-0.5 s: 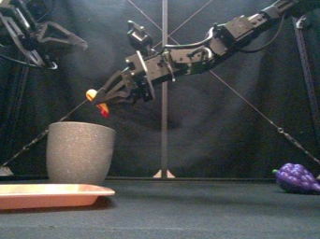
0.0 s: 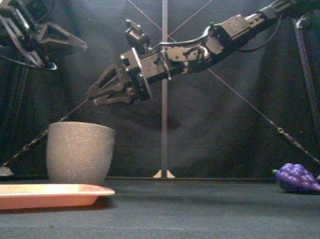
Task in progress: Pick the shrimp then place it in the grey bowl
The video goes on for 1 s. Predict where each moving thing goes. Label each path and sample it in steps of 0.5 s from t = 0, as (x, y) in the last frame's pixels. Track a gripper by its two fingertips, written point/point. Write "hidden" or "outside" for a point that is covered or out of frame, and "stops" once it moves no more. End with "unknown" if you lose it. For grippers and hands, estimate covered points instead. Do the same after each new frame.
left gripper: (43, 66)/(86, 47) (41, 70)/(85, 52) (37, 73)/(82, 56)
right gripper: (87, 98)/(94, 104) (110, 97)/(117, 104) (167, 77)/(167, 90)

